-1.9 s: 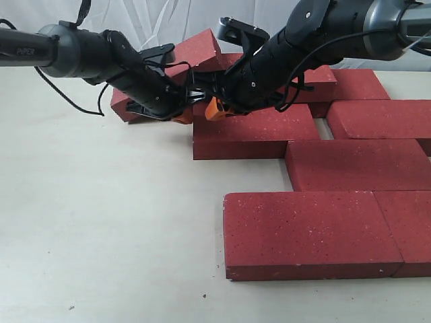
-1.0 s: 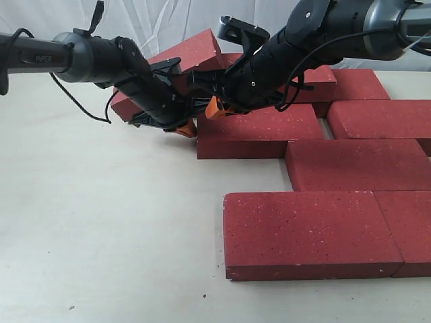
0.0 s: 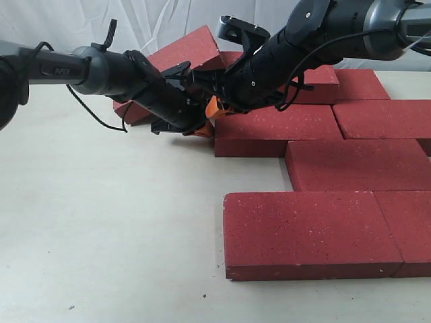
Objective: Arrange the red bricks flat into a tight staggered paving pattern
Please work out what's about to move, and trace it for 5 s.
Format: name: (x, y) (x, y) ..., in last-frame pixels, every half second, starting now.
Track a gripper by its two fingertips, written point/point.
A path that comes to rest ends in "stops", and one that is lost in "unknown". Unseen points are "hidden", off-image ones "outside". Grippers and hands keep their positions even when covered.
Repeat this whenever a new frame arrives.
red brick: (169, 75) (169, 74) (168, 73) (163, 74) (160, 76) stops
robot's left gripper: (218, 136)/(218, 136) (224, 136)/(224, 136) (219, 142)/(219, 142) (209, 146)/(209, 146) (202, 109)/(203, 109) (133, 52)/(133, 52) (74, 33)/(74, 33) (66, 67)/(66, 66) (74, 80)/(74, 80) (87, 98)/(87, 97) (111, 104)/(111, 104)
robot's right gripper: (208, 113)/(208, 113) (208, 113)/(208, 113) (205, 111)/(205, 111) (197, 113)/(197, 113) (192, 78)/(192, 78) (222, 83)/(222, 83) (212, 49)/(212, 49) (226, 42)/(226, 42) (226, 28)/(226, 28) (226, 39)/(226, 39) (212, 54)/(212, 54)

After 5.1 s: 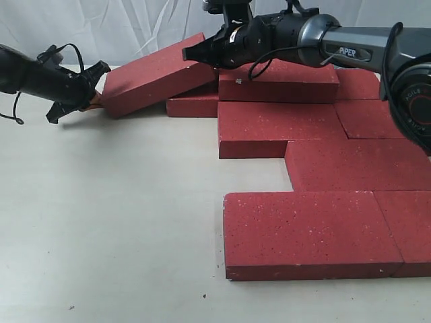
red brick: (160, 76) (145, 99) (131, 122) (119, 141) (117, 141) (115, 142) (114, 143) (114, 146) (113, 159) (115, 169) (116, 171)
robot's left gripper: (111, 104)/(111, 103) (102, 87)/(102, 86) (63, 94)/(63, 94) (36, 121)/(36, 121) (29, 110)/(29, 110) (52, 134)/(52, 134) (58, 144)/(58, 144) (56, 138)/(56, 138) (47, 165)/(47, 165) (49, 178)/(49, 178) (50, 172)/(50, 172)
robot's right gripper: (210, 56)/(210, 56) (209, 40)/(209, 40) (190, 85)/(190, 85) (172, 104)/(172, 104) (182, 124)/(182, 124) (191, 143)/(191, 143) (182, 154)/(182, 154) (187, 148)/(187, 148) (187, 155)/(187, 155) (193, 171)/(193, 171) (214, 141)/(214, 141)

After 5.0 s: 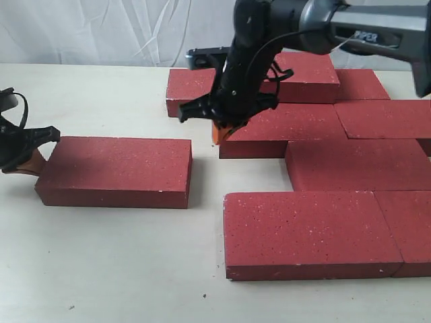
red brick: (116, 171) (145, 170) (145, 170) (138, 173) (140, 174) (147, 175) (151, 175) (151, 175) (151, 175) (155, 172) (159, 168)
robot's left gripper: (50, 172)/(50, 172) (79, 172)/(79, 172) (74, 169)/(75, 169) (74, 170)/(75, 170) (78, 173)/(78, 173) (88, 169)/(88, 169) (88, 175)/(88, 174) (87, 173)/(87, 173) (84, 170)/(84, 170) stops
robot's right gripper: (214, 141)/(214, 141) (257, 131)/(257, 131) (223, 160)/(223, 160) (210, 175)/(210, 175) (230, 169)/(230, 169) (253, 145)/(253, 145) (252, 145)/(252, 145) (222, 153)/(222, 153) (187, 202)/(187, 202) (192, 217)/(192, 217) (196, 208)/(196, 208)

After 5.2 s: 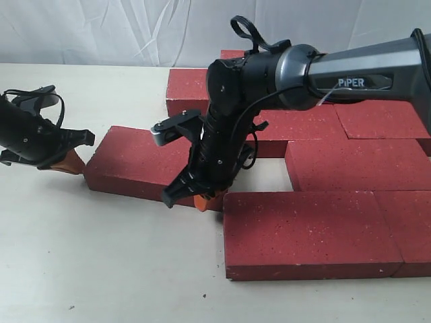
robot's left gripper: (84, 170)/(84, 170) (81, 148)/(81, 147) (84, 150)/(85, 150) (86, 152)/(86, 152) (84, 154)/(84, 154) (83, 154)/(84, 154) (86, 158)/(86, 157) (91, 160)/(91, 160) (95, 169)/(95, 169) (95, 168)/(96, 168) (91, 171)/(91, 171)
robot's right gripper: (198, 207)/(198, 207) (202, 212)/(202, 212) (242, 155)/(242, 155) (236, 156)/(236, 156) (229, 149)/(229, 149) (237, 146)/(237, 146) (230, 163)/(230, 163) (227, 158)/(227, 158) (230, 157)/(230, 157) (236, 154)/(236, 154) (237, 148)/(237, 148)

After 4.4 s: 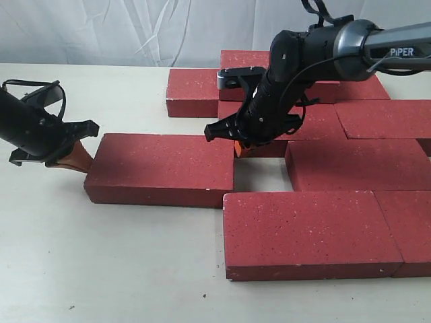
red brick: (162, 169) (162, 170) (163, 171) (163, 171) (168, 171) (191, 172) (214, 172) (224, 173) stops
robot's left gripper: (95, 169)/(95, 169) (94, 169)/(94, 169) (88, 170)/(88, 170) (91, 178)/(91, 178) (95, 185)/(95, 185) (110, 185)/(110, 185) (143, 186)/(144, 186) (156, 187)/(156, 187) (145, 183)/(145, 183) (156, 188)/(156, 188) (144, 186)/(145, 186)
robot's right gripper: (235, 155)/(235, 155) (237, 149)/(237, 149) (227, 155)/(227, 155) (227, 156)/(227, 156) (253, 120)/(253, 120) (252, 117)/(252, 117) (251, 116)/(251, 116) (251, 116)/(251, 116) (253, 116)/(253, 116) (254, 117)/(254, 117) (260, 112)/(260, 112)

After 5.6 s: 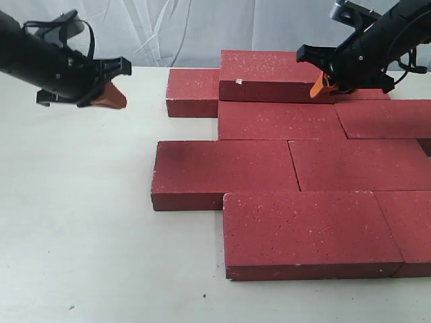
red brick with white chip: (278, 77) (278, 77) (278, 77) (266, 76) (251, 76) (236, 75) (230, 75) (211, 59) (164, 59) (117, 80) (94, 98)
robot's left gripper: (125, 102)/(126, 102) (163, 47)/(163, 47) (190, 48)/(191, 48) (186, 48)/(187, 48) (158, 43)/(159, 43) (163, 60)/(164, 60) (176, 69)/(176, 69) (155, 47)/(155, 47) (101, 37)/(101, 37) (46, 85)/(47, 85) (28, 110)/(29, 110)
robot's right gripper: (314, 95)/(314, 95) (341, 58)/(341, 58) (350, 65)/(350, 65) (340, 78)/(340, 78) (299, 74)/(299, 74) (306, 67)/(306, 67) (288, 84)/(288, 84) (270, 73)/(270, 73) (228, 70)/(228, 70) (187, 80)/(187, 80) (165, 107)/(165, 107)

